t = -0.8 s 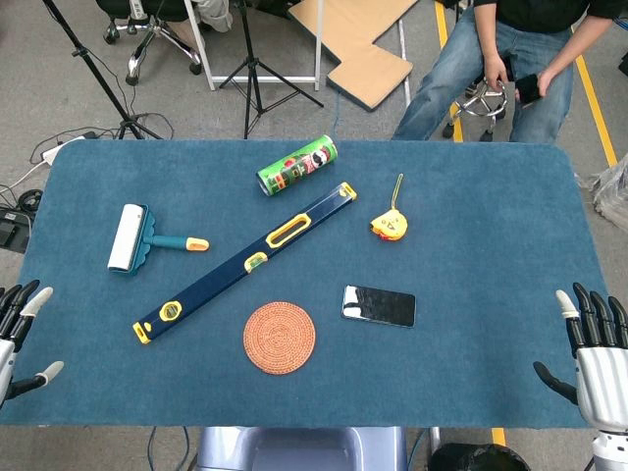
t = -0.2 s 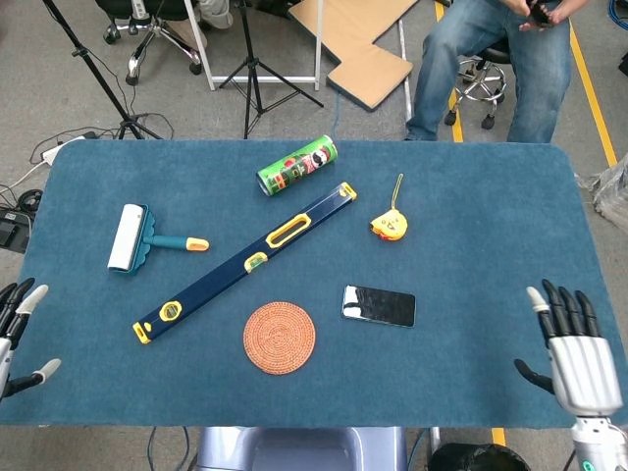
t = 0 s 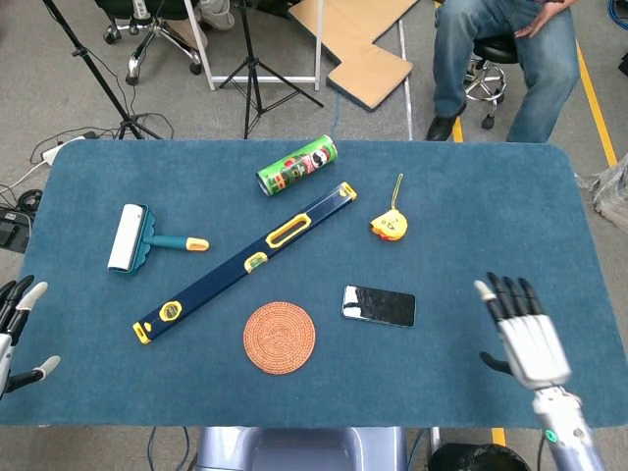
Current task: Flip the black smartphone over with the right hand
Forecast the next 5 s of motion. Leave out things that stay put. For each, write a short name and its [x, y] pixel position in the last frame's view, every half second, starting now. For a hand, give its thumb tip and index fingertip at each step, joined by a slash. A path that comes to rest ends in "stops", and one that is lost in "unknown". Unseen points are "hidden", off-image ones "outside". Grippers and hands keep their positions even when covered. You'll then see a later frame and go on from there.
black smartphone with light blue back: [379, 306] [379, 306] [379, 306] [379, 306] [368, 304] [356, 298] [349, 277] [353, 276] [359, 285] [360, 289] [359, 290]
left robot hand: [58, 358]/[46, 285] [62, 348]/[51, 275] [67, 344]/[58, 272] [69, 343]/[60, 271] [69, 343]/[60, 271] [69, 344]/[60, 271] [69, 347]/[60, 274] [71, 350]/[64, 277] [74, 351]/[68, 279] [77, 352]/[72, 280] [80, 353]/[76, 281]
right robot hand: [482, 354]/[477, 283] [381, 314]/[385, 273] [353, 310]/[358, 283] [351, 313]/[355, 285] [347, 313]/[347, 282] [346, 313]/[339, 275] [344, 299]/[342, 251] [348, 293]/[355, 250] [358, 293]/[372, 251] [370, 288]/[390, 239] [385, 280]/[402, 222]

